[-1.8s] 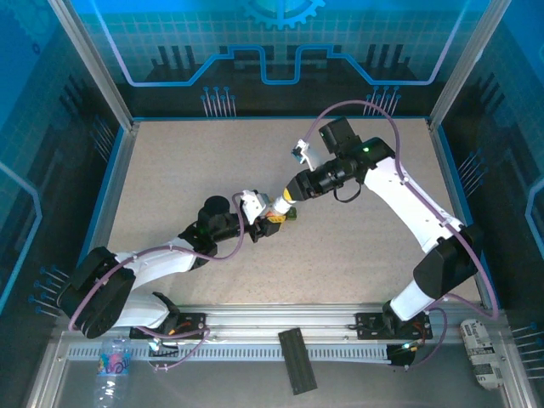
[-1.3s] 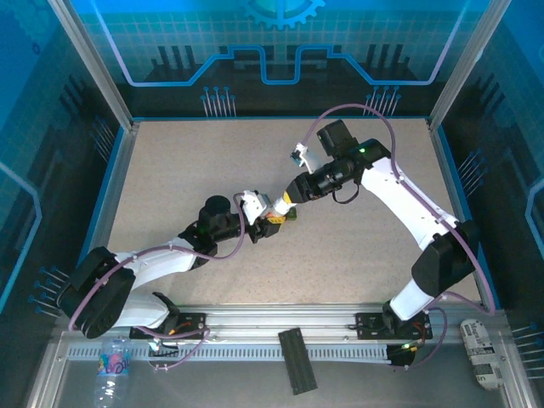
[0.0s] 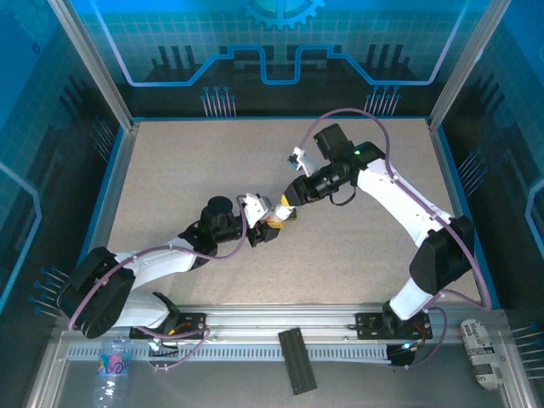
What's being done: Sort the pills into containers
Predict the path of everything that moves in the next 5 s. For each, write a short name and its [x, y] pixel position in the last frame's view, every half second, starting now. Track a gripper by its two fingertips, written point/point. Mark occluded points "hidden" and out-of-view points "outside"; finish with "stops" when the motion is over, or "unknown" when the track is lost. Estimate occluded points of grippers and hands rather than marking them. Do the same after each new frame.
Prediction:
white pill bottle with orange label: [279, 213] [279, 214] [279, 214] [279, 214] [279, 213] [279, 212] [278, 212] [278, 211] [278, 208] [281, 202] [284, 195]
robot's left gripper: [277, 213]/[283, 224] [276, 214]/[282, 225] [276, 214]/[282, 226] [276, 215]/[282, 226] [279, 212]/[285, 223] [279, 210]/[285, 222] [278, 212]/[283, 224] [276, 212]/[282, 223] [276, 212]/[282, 223] [280, 200]/[287, 209] [286, 193]/[293, 203]
robot's right gripper: [285, 203]/[292, 201] [286, 206]/[293, 203] [284, 206]/[291, 204] [283, 206]/[289, 204] [285, 208]/[291, 206] [285, 205]/[291, 203] [283, 208]/[289, 205] [280, 206]/[287, 204] [278, 206]/[285, 203] [276, 193]/[286, 190] [272, 188]/[283, 186]

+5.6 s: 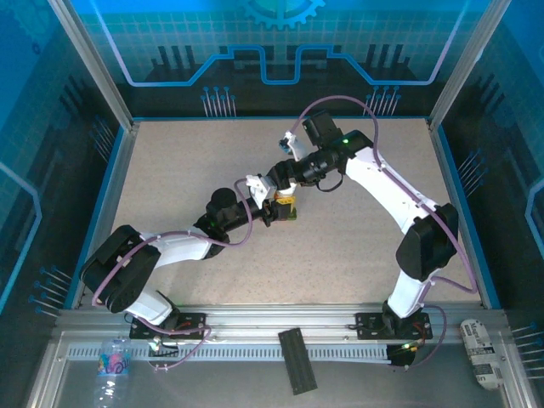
robot's right gripper: [268, 187]/[286, 185] [274, 160]/[291, 161] [301, 174]/[317, 173] [295, 183]/[312, 177] [289, 182]/[305, 176] [287, 184]/[300, 179] [287, 185]/[296, 181] [285, 187]/[295, 184] [288, 186]/[297, 185] [286, 186]/[300, 184] [284, 184]/[299, 183]

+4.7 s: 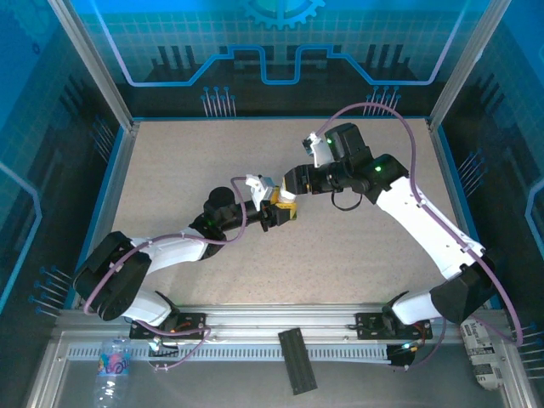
robot's right gripper: [286, 184]/[301, 182] [281, 184]/[297, 182] [272, 176]/[293, 174] [283, 166]/[304, 163] [294, 185]/[314, 179] [290, 188]/[310, 181] [288, 189]/[306, 183] [278, 180]/[297, 174] [268, 171]/[286, 165] [273, 160]/[292, 157] [296, 172]/[314, 165]

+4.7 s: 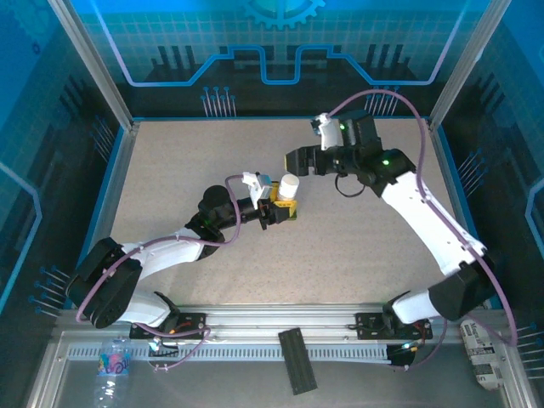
robot's right gripper: [286, 162]/[305, 158] [295, 185]/[313, 176] [289, 192]/[306, 183] [283, 186]/[300, 178] [270, 176]/[287, 170] [270, 163]/[288, 159] [298, 163]/[316, 160] [294, 188]/[313, 178] [290, 190]/[309, 180] [290, 190]/[309, 181] [293, 187]/[311, 177]

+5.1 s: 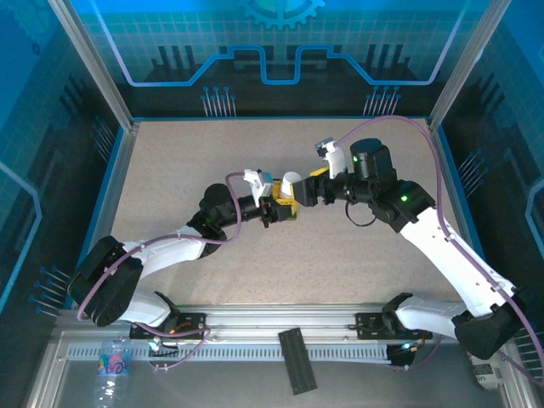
robot's left gripper: [293, 189]/[298, 201] [293, 191]/[298, 202] [293, 192]/[298, 203] [294, 192]/[299, 204] [294, 194]/[299, 206] [294, 195]/[299, 206] [293, 196]/[298, 207] [288, 191]/[296, 201] [297, 196]/[302, 207] [301, 197]/[305, 209] [301, 198]/[305, 210]
robot's right gripper: [292, 187]/[311, 177] [286, 185]/[304, 177] [279, 175]/[295, 169] [291, 180]/[308, 172] [289, 186]/[304, 177] [290, 187]/[301, 180] [289, 187]/[298, 184] [282, 181]/[300, 182] [308, 181]/[327, 172] [295, 189]/[312, 178] [294, 190]/[303, 183]

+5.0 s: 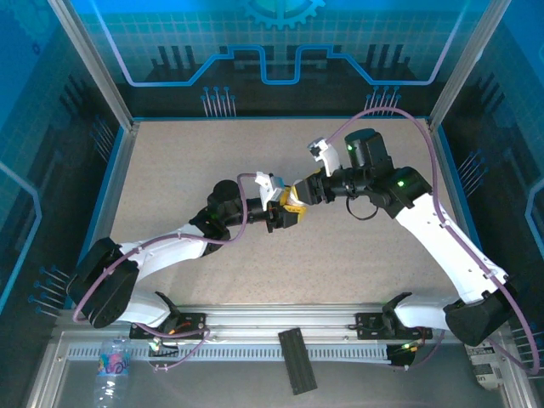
robot's right gripper: [294, 190]/[303, 183] [288, 193]/[300, 188] [288, 191]/[299, 187] [291, 188]/[301, 185] [290, 188]/[300, 186] [299, 181]/[317, 173] [298, 188]/[313, 179] [297, 188]/[311, 181] [297, 190]/[308, 184] [294, 192]/[303, 189] [295, 191]/[304, 188]

